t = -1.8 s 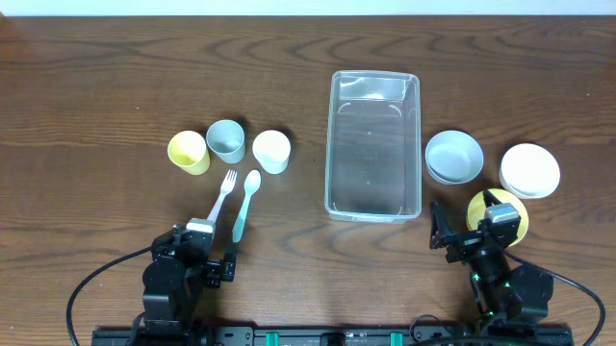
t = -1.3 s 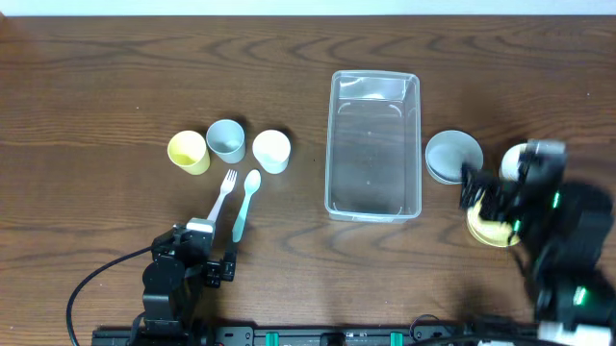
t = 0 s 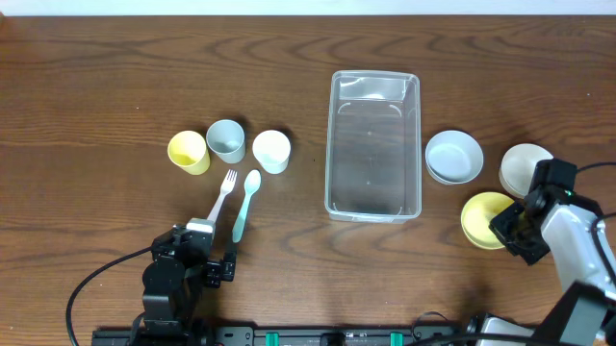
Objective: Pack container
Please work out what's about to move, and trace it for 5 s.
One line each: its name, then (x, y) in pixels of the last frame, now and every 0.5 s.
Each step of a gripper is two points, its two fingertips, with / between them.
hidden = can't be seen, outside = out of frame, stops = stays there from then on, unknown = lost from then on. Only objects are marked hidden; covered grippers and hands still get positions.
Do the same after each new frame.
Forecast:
yellow bowl: (489, 220) (471, 175) (413, 134) (366, 113) stops
white bowl: (529, 171) (529, 171) (529, 171) (529, 171) (529, 171) (529, 171) (528, 171) (510, 113) (478, 61) (414, 92) (367, 114)
robot's right gripper: (508, 246)/(508, 246) (504, 200)/(504, 200) (429, 109)/(429, 109) (385, 121)/(389, 122) (426, 86)/(447, 93) (545, 148)/(562, 167) (525, 184)/(539, 204) (547, 187)/(547, 187) (469, 65)/(469, 65) (385, 116)/(393, 120) (457, 87)/(485, 100)

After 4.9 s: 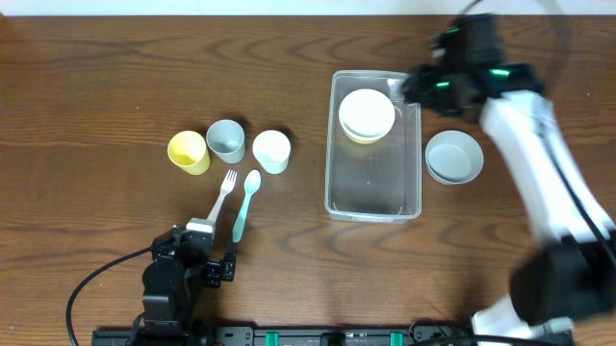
grey-blue bowl: (453, 158) (452, 158) (451, 159) (419, 116) (386, 93) (366, 112) stops
robot's left gripper: (185, 220)/(233, 232) (185, 220)/(233, 232) (185, 220)/(233, 232) (185, 220)/(233, 232) (185, 220)/(233, 232) (185, 220)/(233, 232) (184, 215)/(232, 226) (188, 219)/(236, 226) (178, 179)/(229, 179) (136, 148)/(183, 130) (170, 159)/(185, 151)
robot's right gripper: (405, 87)/(428, 97) (480, 141)/(507, 158) (474, 174)/(474, 174) (515, 92)/(515, 92) (399, 108)/(399, 108) (386, 108)/(417, 117) (518, 121)/(560, 157) (520, 126)/(561, 164) stops

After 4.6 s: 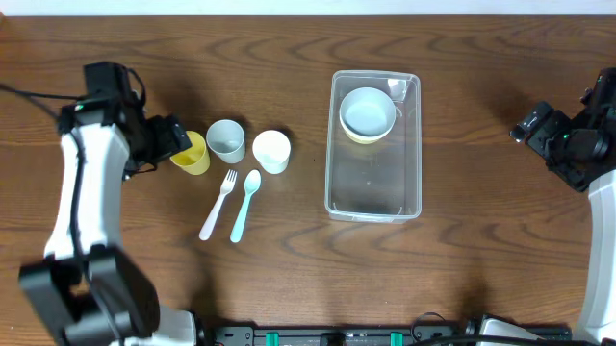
yellow cup: (189, 153) (190, 153) (225, 110) (300, 117) (352, 142) (349, 149) stops
grey-blue cup: (226, 141) (226, 141) (226, 141) (226, 141) (226, 141) (226, 141) (226, 141) (226, 141) (226, 141) (229, 146) (252, 118)
robot's left gripper: (141, 155)/(185, 135) (174, 156)/(181, 152) (149, 112)/(150, 112) (329, 100)/(331, 101) (341, 141)/(342, 141) (337, 145)/(338, 145) (332, 136)/(350, 141) (314, 105)/(339, 112) (204, 120)/(231, 118) (218, 138)/(220, 137) (208, 114)/(209, 114)

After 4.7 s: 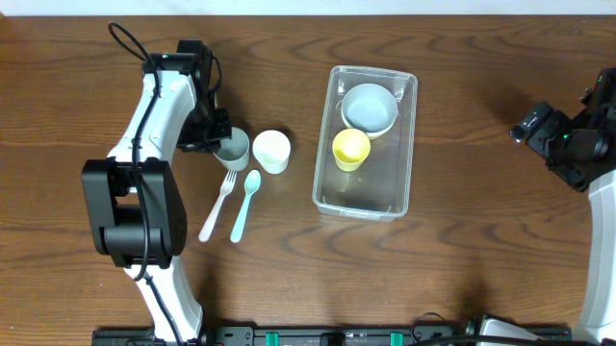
grey-blue cup: (231, 149) (267, 97) (317, 127) (350, 147) stops
white cup: (271, 152) (271, 152) (271, 152) (271, 152) (271, 155) (270, 158) (279, 109) (359, 135) (351, 140) stops
robot's left gripper: (218, 144)/(219, 144) (252, 89)/(254, 90) (339, 130)/(340, 130) (313, 108)/(346, 122) (234, 114)/(267, 116) (259, 150)/(260, 150) (265, 106)/(266, 106) (350, 121)/(351, 121) (320, 131)/(344, 144) (220, 117)/(260, 126) (209, 203)/(233, 207)

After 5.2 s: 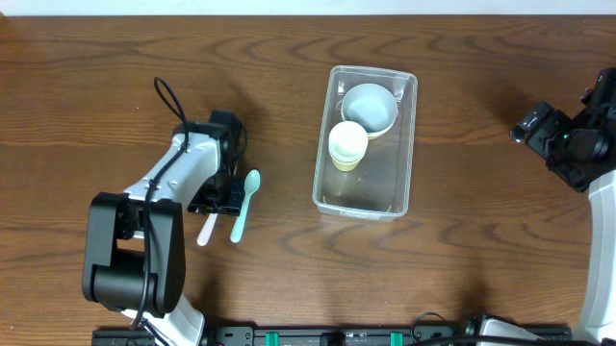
white plastic fork: (217, 210) (218, 207) (245, 195) (367, 148) (365, 177) stops
mint plastic spoon: (245, 205) (247, 205) (248, 205) hidden (248, 205) (248, 205) (248, 205) (248, 202) (246, 190) hidden hidden
robot's left gripper: (212, 208)/(235, 212) (227, 206)/(233, 207) (233, 177)/(235, 177) (384, 138)/(385, 140) (380, 158)/(397, 181) (277, 131)/(312, 156) (233, 193)/(264, 199) (248, 202)/(260, 204) (259, 159)/(260, 159) (380, 150)/(381, 151) (370, 164)/(386, 193)

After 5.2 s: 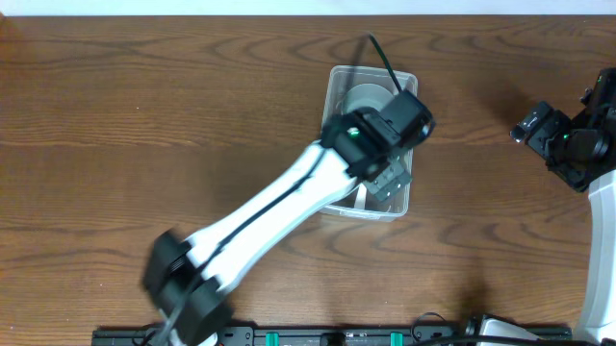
robot's left gripper: (367, 143)/(395, 184) (297, 131)/(345, 183) (177, 146)/(247, 181) (146, 157)/(211, 164) (172, 205)/(225, 209) (180, 213)/(230, 216) stops
robot's right gripper: (520, 127)/(560, 164) (520, 127)/(560, 164) (520, 127)/(560, 164) (520, 127)/(560, 164) (520, 127)/(560, 164) (520, 127)/(560, 164) (520, 127)/(560, 164) (520, 127)/(560, 164) (513, 126)/(572, 146) (473, 201)/(525, 213) (459, 211)/(508, 220)

